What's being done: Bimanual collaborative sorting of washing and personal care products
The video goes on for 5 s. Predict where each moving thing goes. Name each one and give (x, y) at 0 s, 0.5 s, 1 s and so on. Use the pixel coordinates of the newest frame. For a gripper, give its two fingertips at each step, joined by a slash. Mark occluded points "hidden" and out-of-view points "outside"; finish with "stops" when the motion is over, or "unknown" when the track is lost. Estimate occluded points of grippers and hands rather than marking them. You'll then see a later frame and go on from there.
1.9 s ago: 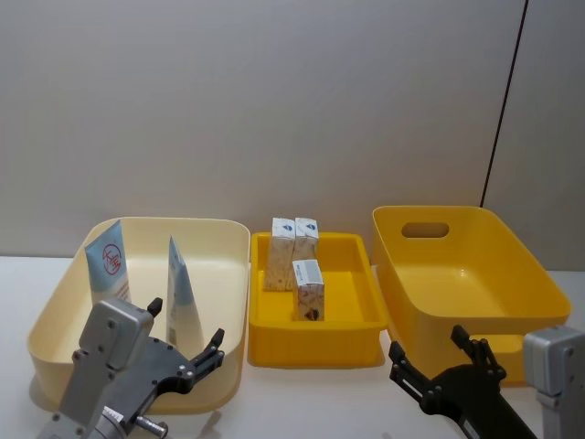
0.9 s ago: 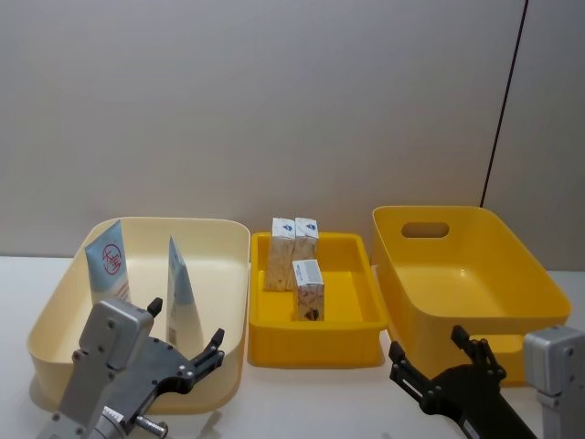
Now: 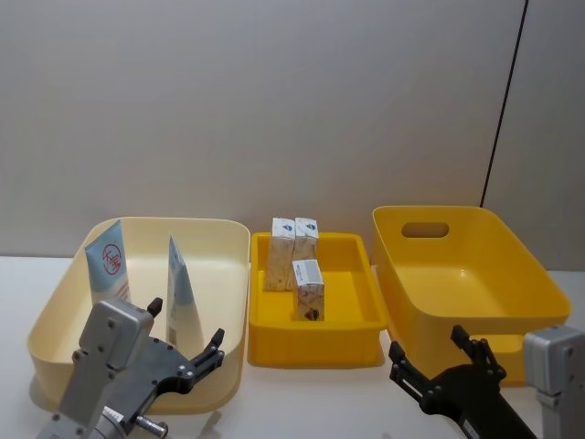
small orange-patterned carton: (309, 291) (309, 291) (309, 291) (309, 291) (309, 291) (309, 291) (307, 290) (301, 289) (300, 284) (312, 249) (335, 209)
robot's right gripper: (394, 345)/(454, 328) (364, 325)/(421, 303) (319, 268)/(373, 243) (298, 250)/(350, 227) (289, 264)/(339, 245) (284, 289)/(333, 272) (277, 290)/(323, 275) (285, 287)/(310, 278) (287, 286)/(307, 280) (289, 256)/(309, 249) (317, 195)/(338, 188)

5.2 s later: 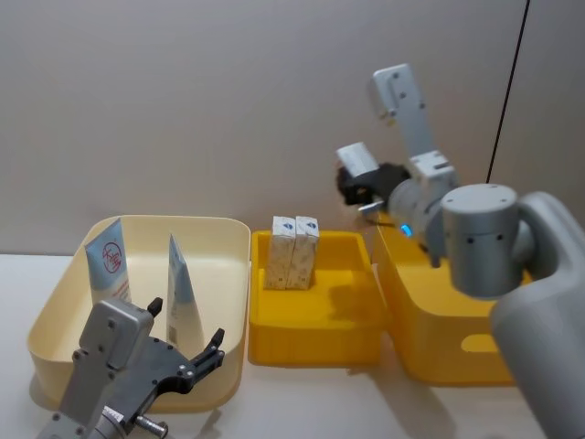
small orange-patterned carton: (358, 185) (432, 170) (460, 268) (489, 325) stops
blue and white tube: (184, 302) (184, 302) (184, 302) (184, 302) (184, 302) (184, 302) (184, 302) (184, 302) (179, 300) (174, 298) (167, 297)
robot's left gripper: (159, 299)/(218, 330) (159, 299)/(218, 330) (159, 299)/(218, 330) (159, 299)/(218, 330) (163, 291)/(221, 323) (165, 267)/(222, 298) (160, 249)/(216, 278) (161, 249)/(213, 278) (155, 246)/(204, 274) (163, 250)/(190, 266) (168, 255)/(180, 262)
robot's right gripper: (342, 172)/(364, 165) (417, 155)/(439, 148) (442, 173)/(479, 163) (444, 181)/(498, 167) stops

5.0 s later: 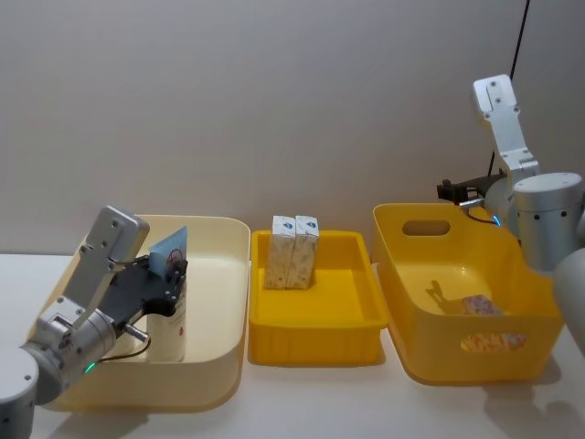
blue and white tube: (167, 297) (166, 297) (165, 296) (158, 254) (157, 221) (155, 189) (153, 165) (156, 158) (154, 159) (152, 160) (151, 163)
robot's left gripper: (168, 255)/(180, 262) (169, 255)/(179, 262) (168, 254)/(178, 261) (163, 212)/(174, 218) (162, 182)/(173, 188) (156, 143)/(168, 149) (153, 116)/(166, 122) (156, 110)/(169, 117) (155, 113)/(168, 119) (151, 112)/(164, 118) (150, 114)/(163, 120)
robot's right gripper: (447, 183)/(501, 170) (447, 183)/(501, 170) (447, 183)/(501, 170) (447, 184)/(501, 170) (447, 183)/(501, 170) (447, 183)/(501, 170) (438, 184)/(490, 168) (410, 185)/(459, 164) (377, 191)/(422, 164) (348, 193)/(390, 161) (310, 202)/(349, 166)

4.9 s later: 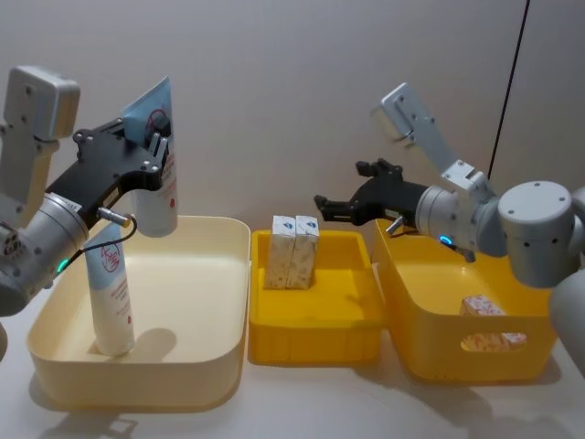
blue and white tube: (151, 162) (153, 166) (150, 171) (153, 174) (156, 177) (161, 176) (172, 170) stops
robot's left gripper: (149, 113)/(163, 119) (151, 118)/(164, 124) (149, 123)/(162, 129) (151, 126)/(165, 132) (154, 130)/(167, 136) (158, 130)/(172, 136) (172, 121)/(186, 127) (168, 122)/(182, 128) stops
robot's right gripper: (318, 200)/(358, 165) (286, 213)/(321, 174) (257, 220)/(291, 183) (234, 223)/(263, 191) (228, 220)/(259, 187) (210, 235)/(241, 196) (192, 244)/(224, 204) (179, 247)/(213, 208) (165, 246)/(199, 208) (155, 247)/(189, 208) (157, 240)/(181, 211)

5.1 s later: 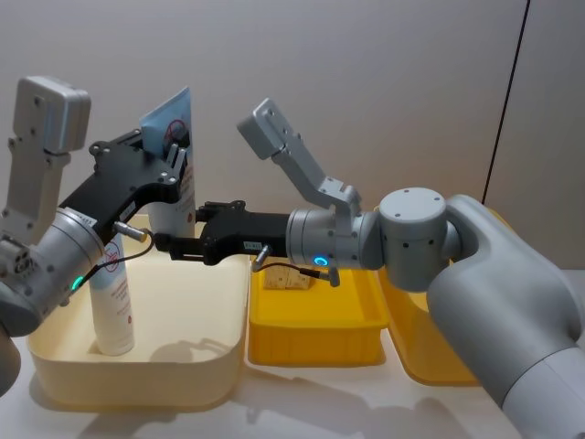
blue and white tube: (170, 171) (170, 171) (170, 170) (218, 152) (266, 134) (319, 116) (388, 105) (435, 115) (453, 121) (460, 124) (458, 155)
robot's left gripper: (167, 124)/(181, 130) (168, 124)/(181, 130) (160, 118)/(193, 132) (145, 112)/(207, 139) stops
robot's right gripper: (157, 238)/(180, 213) (157, 238)/(179, 213) (158, 237)/(179, 212) (180, 227)/(202, 203) (235, 202)/(259, 182) (305, 176)/(331, 159) (381, 163)/(409, 148) (432, 174)/(460, 161) (451, 179)/(479, 166) (457, 181)/(485, 168) (457, 182)/(490, 167)

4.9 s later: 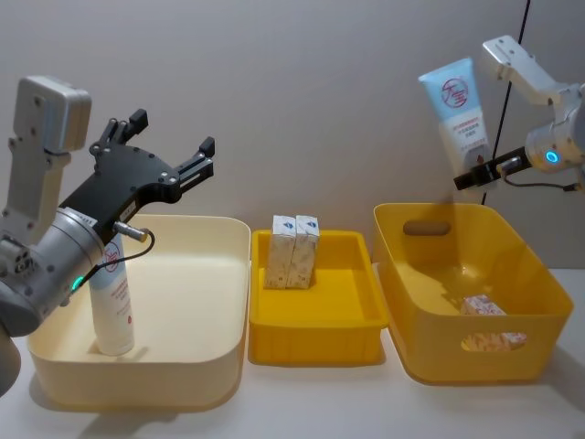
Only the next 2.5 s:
blue and white tube: (459, 127) (454, 267) (452, 295) stops
robot's right gripper: (458, 181)/(487, 168) (452, 185)/(496, 165) (451, 182)/(495, 162) (449, 160)/(495, 139) (438, 130)/(488, 107) (414, 100)/(468, 70)

